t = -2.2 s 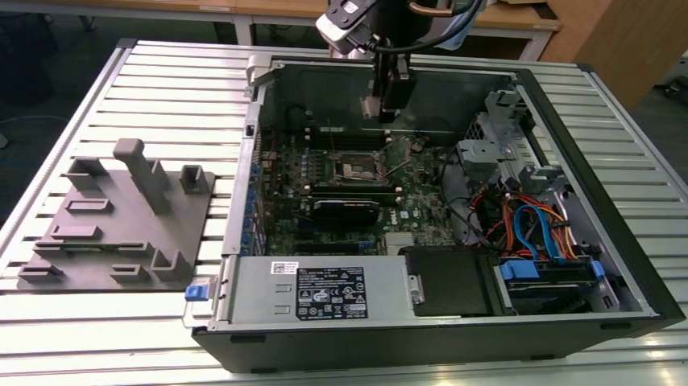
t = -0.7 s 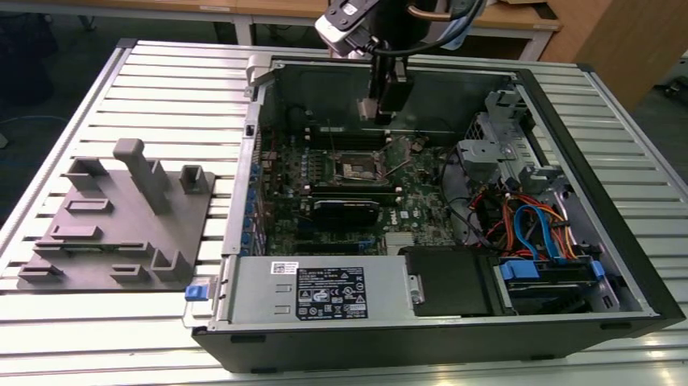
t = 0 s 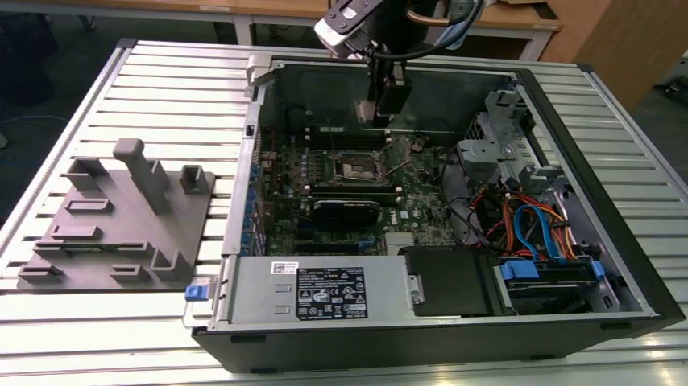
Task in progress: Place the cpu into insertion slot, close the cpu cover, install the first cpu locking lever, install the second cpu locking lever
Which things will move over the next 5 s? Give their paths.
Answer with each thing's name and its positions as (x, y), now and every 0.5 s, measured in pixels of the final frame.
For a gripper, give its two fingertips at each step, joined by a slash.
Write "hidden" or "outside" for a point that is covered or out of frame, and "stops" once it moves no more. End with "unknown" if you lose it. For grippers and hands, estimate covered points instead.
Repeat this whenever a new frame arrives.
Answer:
silver CPU chip: (373, 110) (373, 111) (373, 113) (372, 117) (371, 122) (369, 127) (369, 130) stops
gripper: (377, 134)/(373, 113) (377, 134)/(373, 113) (377, 136)/(372, 115) (375, 140)/(371, 119) (375, 145)/(371, 124) (374, 149)/(370, 128) (373, 151)/(369, 130) stops

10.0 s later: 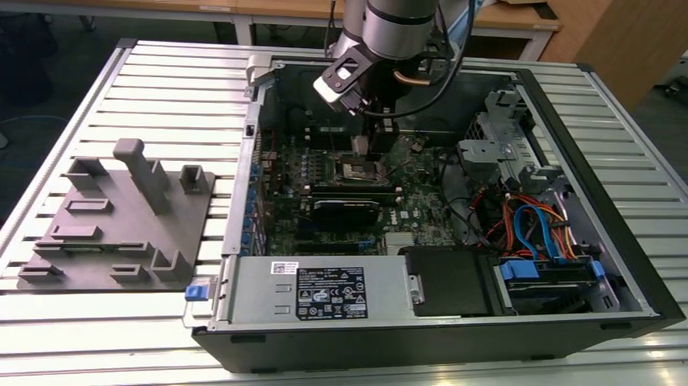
silver CPU chip: (367, 145) (366, 146) (365, 148) (364, 151) (363, 154) (362, 157) (361, 159) (360, 161) stops
gripper: (370, 166)/(367, 145) (370, 166)/(367, 146) (369, 170)/(366, 149) (368, 172)/(364, 151) (366, 174)/(362, 154) (364, 177)/(361, 157) (362, 180)/(360, 160) stops

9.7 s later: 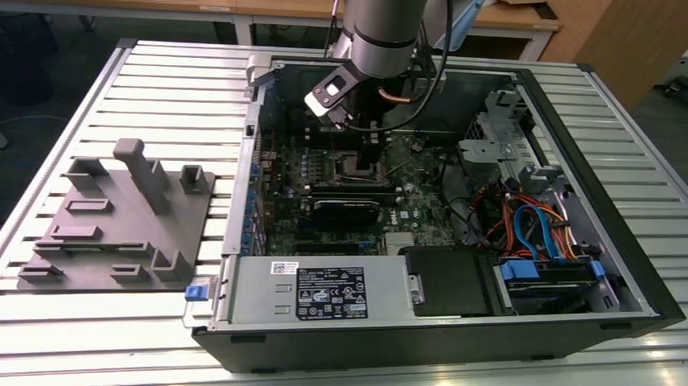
gripper: (361, 174)/(359, 151) (361, 173)/(359, 153) (360, 169)/(359, 158) (360, 165)/(360, 162) (360, 163)/(360, 163) stops

